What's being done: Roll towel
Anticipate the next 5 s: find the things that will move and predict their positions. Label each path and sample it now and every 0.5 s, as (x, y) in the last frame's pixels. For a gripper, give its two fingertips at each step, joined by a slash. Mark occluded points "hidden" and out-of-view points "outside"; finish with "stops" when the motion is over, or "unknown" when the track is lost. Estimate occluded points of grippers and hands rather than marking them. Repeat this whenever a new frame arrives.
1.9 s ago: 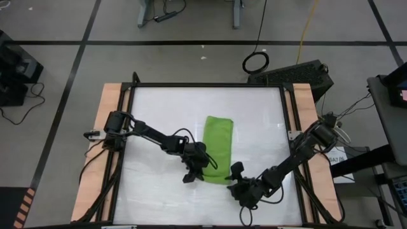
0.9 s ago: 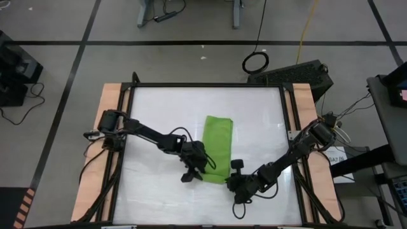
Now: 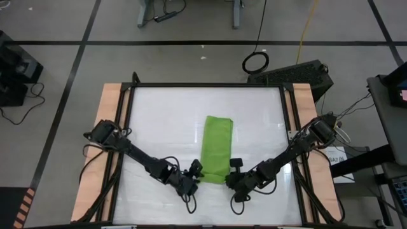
robot's left gripper: (205, 176)/(201, 181) (207, 173)/(202, 180) (203, 176)/(203, 176) (206, 176)/(205, 176) (206, 174)/(206, 174) (205, 174)/(205, 174) (205, 172)/(205, 172) (205, 172)/(205, 172) (205, 173)/(205, 173) (206, 174)/(206, 174) (205, 181)/(204, 183)
robot's right gripper: (227, 180)/(227, 180) (226, 181)/(226, 181) (227, 181)/(226, 181) (229, 182)/(229, 181) (231, 179)/(231, 179) (234, 180)/(232, 173) (233, 185)/(230, 180) (230, 180)/(228, 174) (229, 177)/(227, 172) (227, 175)/(227, 174) (229, 181)/(229, 181)

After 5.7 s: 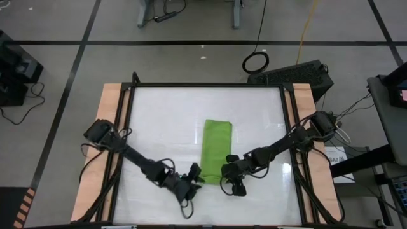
robot's left gripper: (205, 181)/(202, 186) (205, 177)/(201, 182) (204, 173)/(201, 177) (203, 174)/(203, 175) (205, 179)/(205, 179) (206, 176)/(206, 176) (205, 177)/(205, 177) (204, 178)/(204, 178) (203, 179)/(203, 179) (205, 178)/(204, 182) (208, 173)/(205, 179)
robot's right gripper: (226, 182)/(226, 182) (225, 182)/(225, 182) (224, 182)/(224, 182) (224, 183)/(223, 178) (231, 184)/(228, 176) (230, 183)/(228, 176) (230, 178)/(228, 171) (229, 177)/(229, 177) (230, 184)/(230, 184) stops

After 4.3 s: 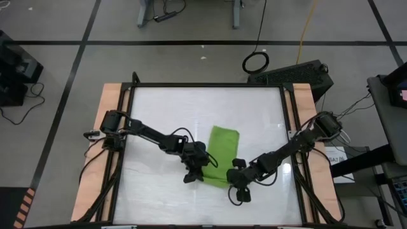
robot's right gripper: (231, 186)/(231, 186) (231, 186)/(231, 186) (230, 184)/(230, 184) (229, 183)/(229, 183) (229, 183)/(229, 183) (229, 183)/(229, 183) (229, 184)/(229, 184) (233, 190)/(231, 182) (235, 187)/(233, 178) (231, 185)/(230, 177) (234, 178)/(234, 173)

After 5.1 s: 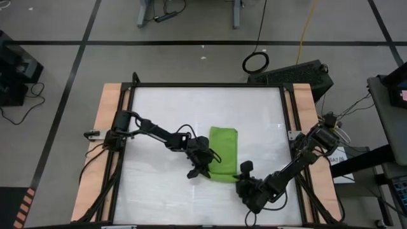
robot's left gripper: (207, 179)/(207, 179) (208, 178)/(206, 182) (209, 176)/(205, 182) (208, 181)/(204, 185) (210, 174)/(207, 179) (210, 171)/(205, 178) (207, 175)/(207, 175) stops
robot's right gripper: (234, 177)/(234, 174) (235, 179)/(235, 179) (234, 181)/(234, 180) (231, 182)/(231, 182) (231, 182)/(231, 182) (231, 183)/(231, 182) (231, 183)/(231, 182) (234, 183)/(233, 176) (238, 187)/(236, 179) (234, 187)/(232, 177) (233, 180)/(233, 175)

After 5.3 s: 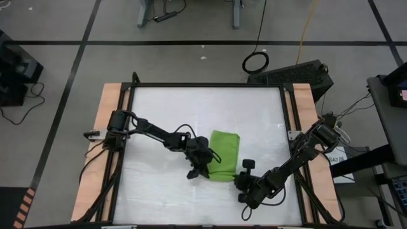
robot's left gripper: (209, 178)/(208, 178) (210, 179)/(210, 180) (211, 176)/(211, 177) (212, 175)/(211, 179) (210, 178)/(207, 182) (209, 183)/(207, 186) (215, 175)/(210, 183) (212, 178)/(208, 183) (214, 173)/(212, 178) (210, 180)/(210, 181) (208, 186)/(207, 186)
robot's right gripper: (234, 178)/(234, 177) (235, 188)/(235, 188) (237, 183)/(237, 183) (237, 180)/(237, 180) (237, 182)/(237, 181) (236, 180)/(236, 180) (236, 180)/(236, 180) (236, 180)/(236, 180) (236, 181)/(236, 180) (236, 188)/(236, 185) (238, 197)/(237, 187)

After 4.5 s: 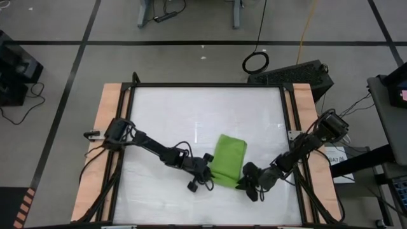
robot's left gripper: (210, 180)/(210, 181) (208, 186)/(207, 186) (208, 184)/(208, 185) (208, 181)/(208, 182) (208, 181)/(208, 182) (210, 178)/(209, 180) (216, 174)/(211, 182) (213, 178)/(208, 186) (216, 172)/(210, 178) (220, 168)/(214, 176) (220, 166)/(213, 173)
robot's right gripper: (236, 188)/(236, 185) (238, 197)/(237, 187) (236, 199)/(235, 190) (230, 195)/(229, 186) (232, 188)/(232, 181) (234, 183)/(234, 182) stops

